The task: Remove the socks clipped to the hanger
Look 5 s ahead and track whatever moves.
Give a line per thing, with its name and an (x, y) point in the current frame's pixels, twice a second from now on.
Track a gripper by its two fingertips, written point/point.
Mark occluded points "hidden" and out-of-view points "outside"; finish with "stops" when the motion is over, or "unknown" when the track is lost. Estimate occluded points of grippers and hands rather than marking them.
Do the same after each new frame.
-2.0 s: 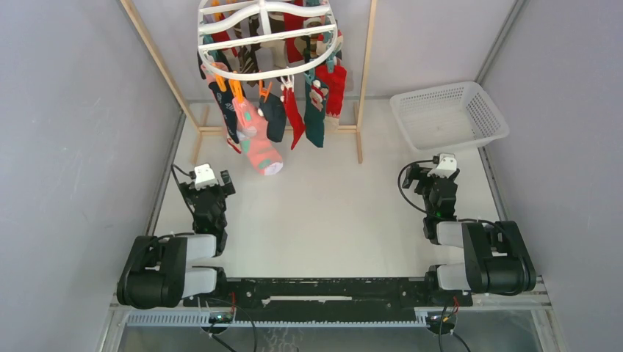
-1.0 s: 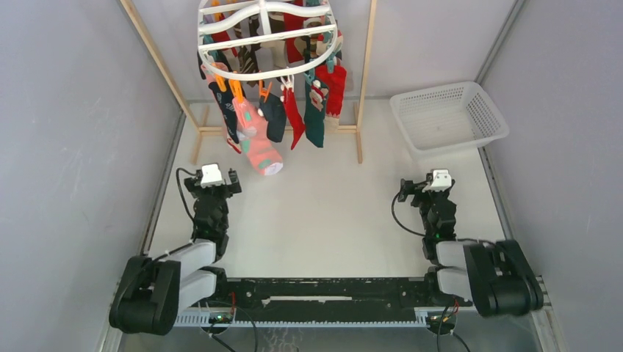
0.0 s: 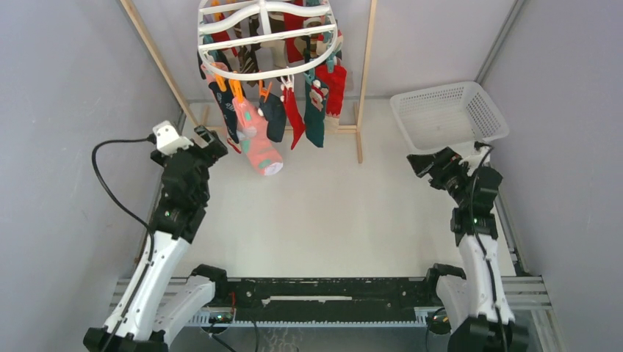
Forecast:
white plastic basket: (449, 119) (449, 119) (449, 119) (449, 119) (448, 120) (456, 149) (431, 174) (380, 186) (328, 199) (322, 201) (322, 201)
robot's left gripper: (185, 148)/(213, 133) (181, 172)/(202, 152) (190, 180)/(210, 161) (194, 183)/(214, 164) (195, 185)/(216, 166) (192, 186)/(213, 167) (193, 189)/(213, 170) stops
robot's right gripper: (409, 155)/(425, 164) (395, 116)/(420, 123) (400, 123)/(424, 128) (395, 134)/(418, 137) (396, 143)/(413, 145) (400, 161)/(404, 161) (380, 195)/(384, 194) (333, 225)/(337, 224) (275, 231)/(286, 228) (277, 214)/(299, 207) (371, 177)/(390, 178)

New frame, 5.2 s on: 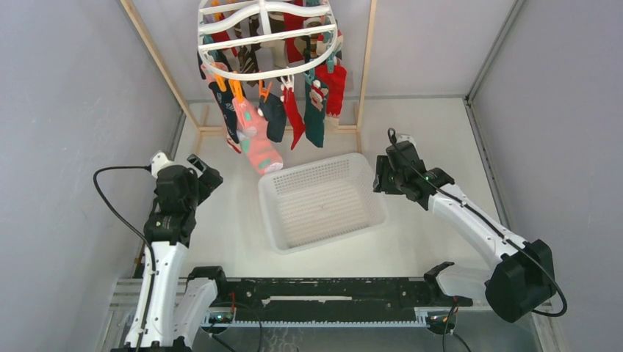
white plastic basket: (322, 201) (312, 206) (305, 212) stops
robot's left gripper: (194, 192)/(215, 172) (195, 188)/(215, 169) (194, 187)/(215, 168) (195, 187)/(216, 168) (187, 178)/(207, 157) (172, 178)/(189, 157) (174, 177)/(190, 162) (178, 171)/(191, 160) (180, 165)/(194, 156) (184, 166)/(197, 158) (188, 162)/(201, 155)
robot's right gripper: (374, 185)/(390, 185) (370, 205)/(370, 205) (368, 219)/(369, 219) (356, 220)/(377, 222) (374, 153)/(401, 159) (362, 144)/(384, 147) (355, 146)/(373, 147) (354, 148)/(369, 148) (355, 149)/(365, 149) (360, 149)/(361, 149) (367, 155)/(368, 155)

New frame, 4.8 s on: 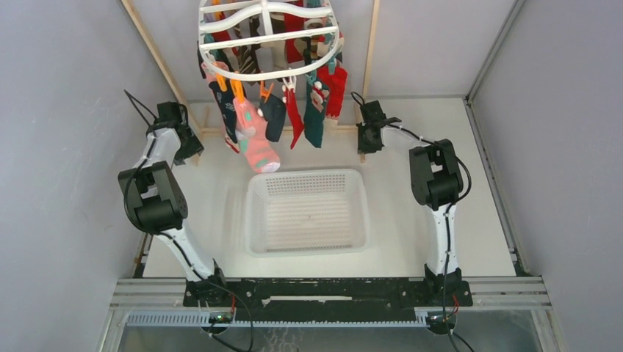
wooden hanging rack: (263, 69) (274, 73) (286, 76) (298, 80) (306, 80) (309, 80) stops
white clip hanger with socks: (269, 39) (281, 45) (292, 50) (303, 53) (311, 53) (312, 53) stops
red sock with beige toe: (334, 93) (353, 94) (364, 101) (370, 112) (371, 117) (363, 124) (351, 129) (342, 132) (331, 135) (321, 133) (311, 133)
robot's left gripper: (186, 163)/(198, 155) (195, 163)/(207, 157) (201, 163)/(212, 159) (210, 166)/(220, 163) (215, 169)/(224, 167) (218, 175)/(229, 173) (222, 175)/(230, 173) (224, 175)/(227, 174) (220, 175)/(229, 173) (224, 169)/(233, 167) (224, 161)/(233, 160)
robot's right gripper: (363, 152)/(364, 152) (373, 160)/(374, 160) (381, 168)/(382, 168) (391, 177)/(392, 177) stops

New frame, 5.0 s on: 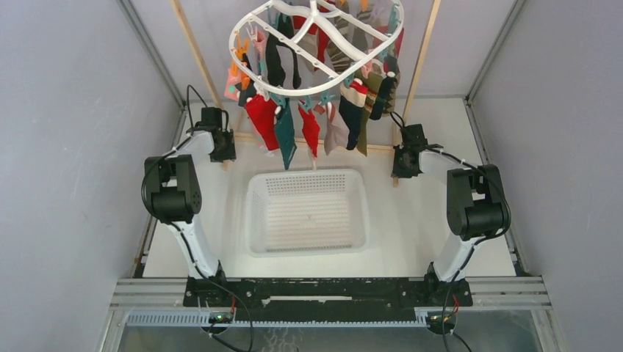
wooden hanging rack: (312, 77) (312, 77) (312, 76) (311, 76) (311, 76) (311, 77) (306, 81) (304, 84) (303, 91) stops
white clip hanger with socks: (315, 49) (316, 48) (316, 46) (316, 46) (316, 45) (316, 45) (314, 52) (313, 55) (317, 66) stops
red sock with beige toe: (311, 133) (301, 135) (293, 133) (286, 133) (284, 132) (283, 133) (285, 140) (292, 146) (308, 157) (314, 155) (323, 153)
robot's left gripper: (224, 161)/(233, 160) (226, 161)/(232, 160) (220, 163)/(231, 162) (216, 167)/(230, 164) (221, 165)/(225, 164) (223, 168)/(226, 167) (224, 179)/(227, 178) (222, 185)/(226, 184) (210, 185)/(233, 175) (195, 169)/(221, 155) (193, 167)/(219, 154)
robot's right gripper: (395, 176)/(395, 176) (394, 176)/(395, 176) (394, 176)/(394, 176) (393, 176)/(394, 177) (392, 177)/(392, 177) (392, 176)/(393, 177) (393, 177)/(394, 177) (394, 178)/(396, 179) (391, 184)/(408, 186) (393, 184)/(417, 191) (392, 179)/(417, 185)

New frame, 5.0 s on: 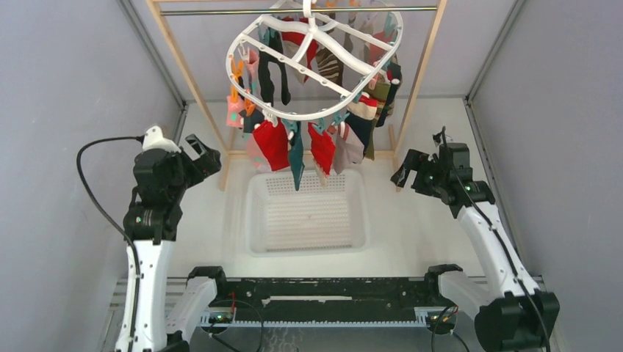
red sock with beige toe: (322, 153) (333, 155) (334, 150) (340, 151) (342, 151) (342, 150) (339, 150) (337, 150) (342, 156) (336, 165) (331, 170)
robot's left gripper: (191, 166)/(217, 153) (209, 173)/(232, 165) (219, 179)/(237, 172) (223, 180)/(241, 174) (214, 164)/(238, 157) (213, 162)/(244, 158) (237, 178)/(268, 180) (252, 185)/(282, 190) (267, 192)/(296, 200) (280, 188)/(309, 196) (290, 192)/(317, 204)
robot's right gripper: (393, 178)/(417, 185) (383, 181)/(403, 184) (372, 181)/(386, 188) (368, 189)/(383, 188) (353, 182)/(367, 178) (346, 172)/(359, 166) (339, 166)/(349, 162) (329, 170)/(338, 167) (338, 167)/(338, 167) (335, 181)/(335, 181) (327, 188)/(327, 188)

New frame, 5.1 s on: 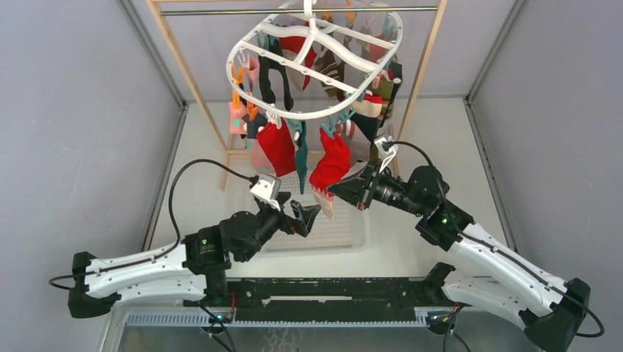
red sock with beige toe: (330, 170) (326, 169) (322, 167) (320, 165) (316, 168) (312, 170) (308, 171) (306, 171) stops
robot's left gripper: (292, 193)/(318, 205) (301, 196)/(325, 209) (305, 192)/(329, 206) (315, 194)/(319, 197) (312, 199)/(313, 199) (304, 202)/(305, 203) (303, 202)/(304, 203) (306, 204)/(308, 205) (311, 207)/(312, 207) (308, 204)/(309, 205) (301, 203)/(302, 204)
robot's right gripper: (326, 188)/(326, 188) (318, 191)/(318, 191) (316, 192)/(316, 192) (316, 191)/(316, 191) (317, 192)/(321, 188) (329, 180)/(341, 166) (316, 145)/(331, 131) (305, 139)/(321, 126) (302, 137)/(319, 124) (306, 138)/(322, 125) (300, 137)/(314, 126)

